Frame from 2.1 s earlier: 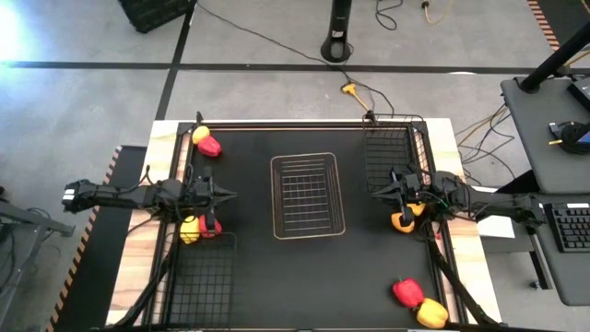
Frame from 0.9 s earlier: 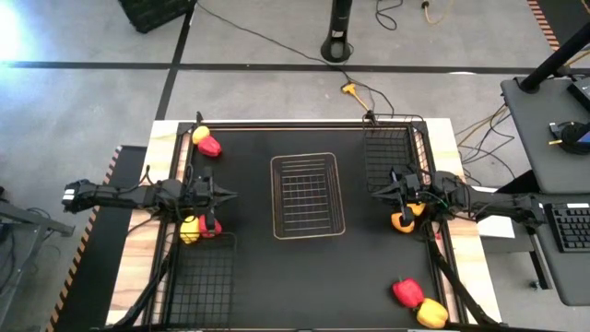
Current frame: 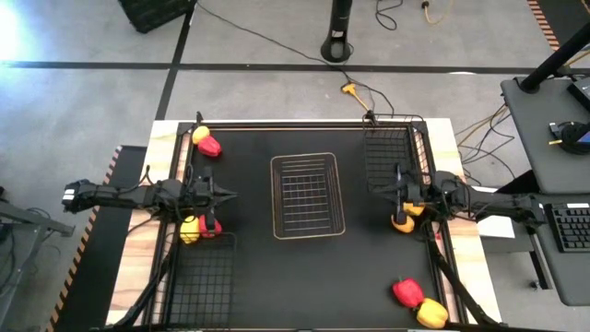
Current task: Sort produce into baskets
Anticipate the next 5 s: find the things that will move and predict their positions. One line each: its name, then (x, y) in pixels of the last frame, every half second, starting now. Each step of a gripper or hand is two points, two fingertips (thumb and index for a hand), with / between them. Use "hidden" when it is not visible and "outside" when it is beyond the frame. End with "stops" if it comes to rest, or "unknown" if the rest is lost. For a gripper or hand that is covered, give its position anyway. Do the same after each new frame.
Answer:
orange fruit: (402, 222) (402, 222) (402, 222) (402, 222) hidden (402, 223) (402, 225) (401, 227) (401, 229) (397, 227) (390, 195)
right gripper: (372, 191)/(372, 193) (376, 194)/(376, 196) (378, 196)/(378, 199) (372, 235)/(378, 241) (371, 244)/(386, 254) (372, 235)/(392, 247) (379, 224)/(397, 239) (384, 222)/(400, 238) (389, 221)/(400, 238) (388, 219)/(395, 236) (385, 187)/(388, 204)

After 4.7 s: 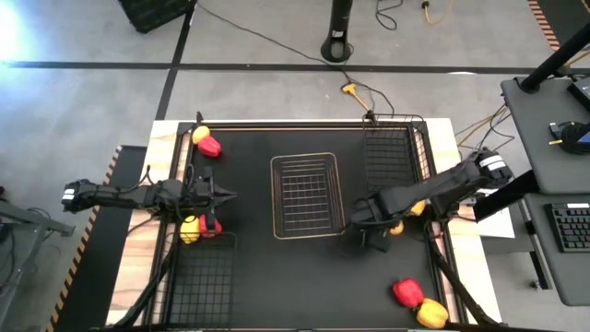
orange fruit: (394, 225) (388, 175) (385, 144) (387, 143) (388, 142) (392, 151) stops
right gripper: (385, 218)/(392, 234) (385, 167)/(385, 184) (385, 136)/(381, 152) (388, 135)/(382, 151) (390, 134)/(383, 149) (394, 143)/(386, 157) (392, 148)/(380, 164) (382, 159)/(375, 175) (372, 170)/(369, 187) (364, 193)/(366, 209) (358, 232)/(367, 247)

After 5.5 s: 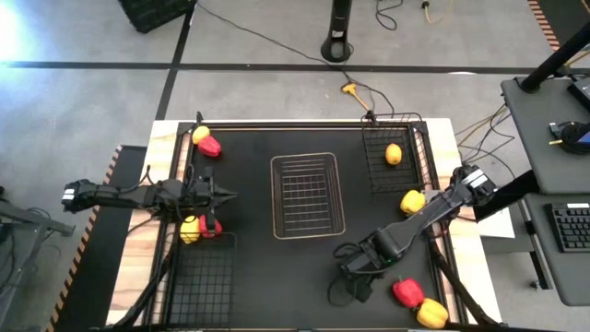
left gripper: (238, 196)/(238, 194) (221, 167)/(220, 164) (208, 143)/(206, 140) (205, 136)/(202, 134) (204, 131)/(199, 129) (203, 126)/(196, 125) (207, 131)/(195, 126) stops
right gripper: (353, 271)/(367, 285) (358, 266)/(365, 283) (364, 261)/(365, 282) (375, 259)/(370, 284) (385, 264)/(377, 289) (395, 270)/(384, 294) (396, 272)/(386, 296) stops
hand on the left: outside outside outside outside outside (188, 325)/(170, 313) (193, 325)/(178, 312) (197, 325)/(183, 311) stops

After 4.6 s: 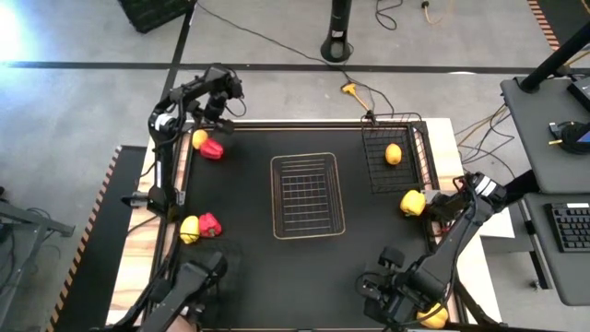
hand on the left: (197, 325)/(185, 309) (192, 325)/(182, 310) (189, 327)/(180, 312) (196, 329)/(184, 317) (201, 330)/(189, 323) (187, 329)/(179, 315) (191, 328)/(182, 313) (195, 329)/(185, 313) outside (188, 330)/(179, 320) (188, 330)/(179, 319)

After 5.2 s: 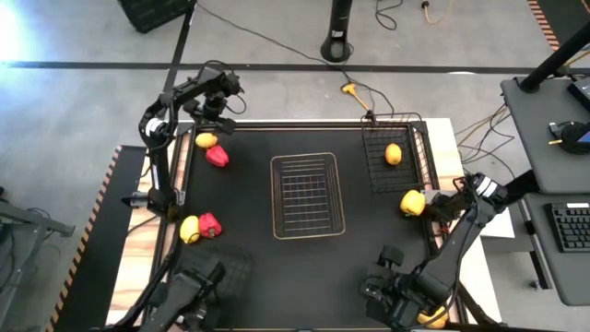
black wire basket: (206, 290) (208, 290) (211, 290) (214, 290) (216, 290) (216, 290) (216, 290) (216, 290) (216, 290) (218, 289) (227, 288)
left gripper: (214, 135)/(194, 127) (215, 140)/(194, 132) (212, 137)/(191, 129) (215, 135)/(191, 127) (218, 131)/(192, 132) (213, 124)/(190, 131) (214, 126)/(191, 133) (215, 130)/(195, 141) (217, 131)/(198, 145) (211, 130)/(197, 143) (211, 131)/(198, 137)
right gripper: (401, 274)/(390, 299) (400, 273)/(389, 298) (400, 273)/(389, 298) (400, 272)/(389, 297) (406, 270)/(395, 295) (397, 264)/(387, 289) (380, 216)/(372, 242) (396, 193)/(384, 220) (412, 172)/(395, 199) (417, 156)/(401, 183) (416, 151)/(399, 175)
hand on the left: (188, 330)/(179, 318) (188, 330)/(180, 318) (186, 330)/(177, 321) outside outside (203, 325)/(177, 328) (203, 325)/(179, 329) (206, 323)/(181, 329) (215, 316)/(189, 328) (213, 310)/(192, 320) (218, 299)/(197, 309)

